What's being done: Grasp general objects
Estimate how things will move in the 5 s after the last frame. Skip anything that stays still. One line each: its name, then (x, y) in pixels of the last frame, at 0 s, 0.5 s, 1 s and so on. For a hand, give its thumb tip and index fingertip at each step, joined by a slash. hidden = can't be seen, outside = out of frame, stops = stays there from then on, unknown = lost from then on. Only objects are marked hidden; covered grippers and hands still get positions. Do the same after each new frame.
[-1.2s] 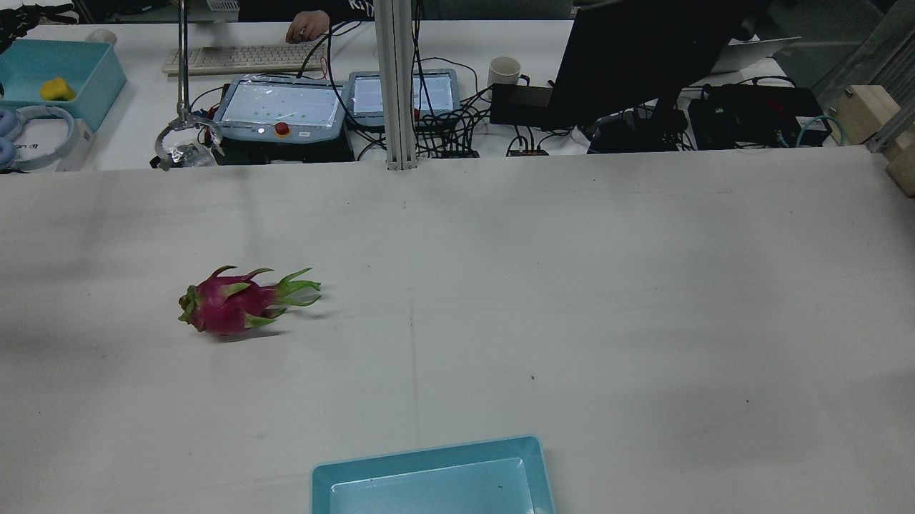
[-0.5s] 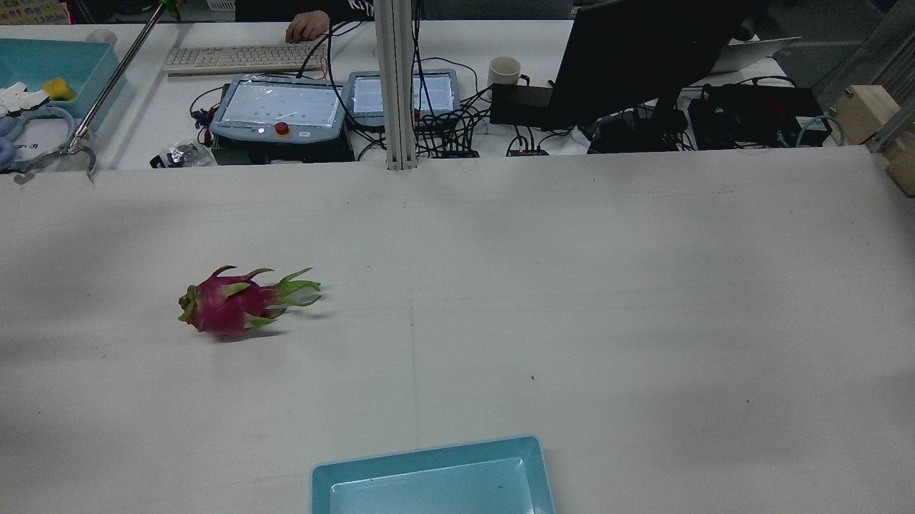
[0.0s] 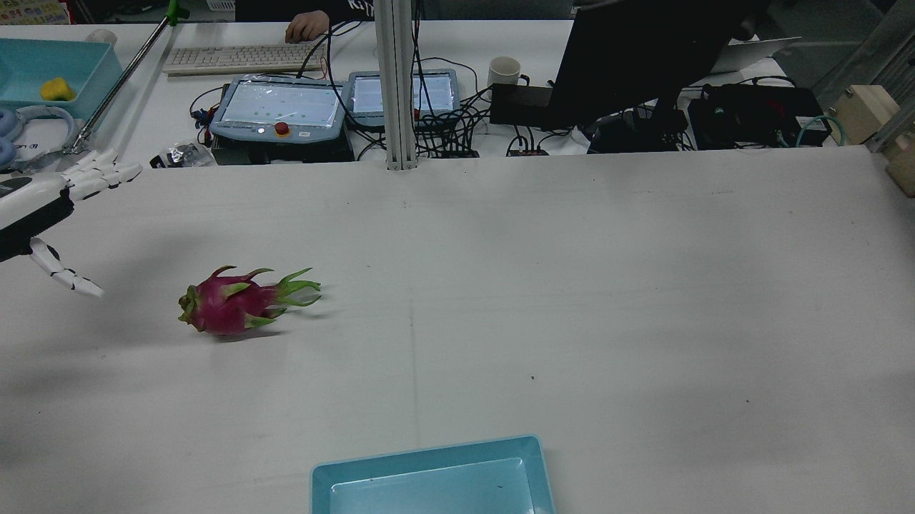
pink dragon fruit: (240, 303) (240, 303) (240, 303) (241, 302) (242, 302) (242, 301) (240, 301) (247, 300) (286, 301) (355, 337) (445, 464)
white five-fingered robot hand: (103, 294)/(142, 168) (164, 318)/(194, 205) (176, 334)/(214, 230) (188, 338)/(227, 236) (204, 340)/(241, 238) (213, 341)/(248, 243) (211, 344)/(238, 257) (220, 344)/(232, 269) (258, 343)/(274, 270) (317, 379)/(347, 299) (393, 510)/(436, 415)

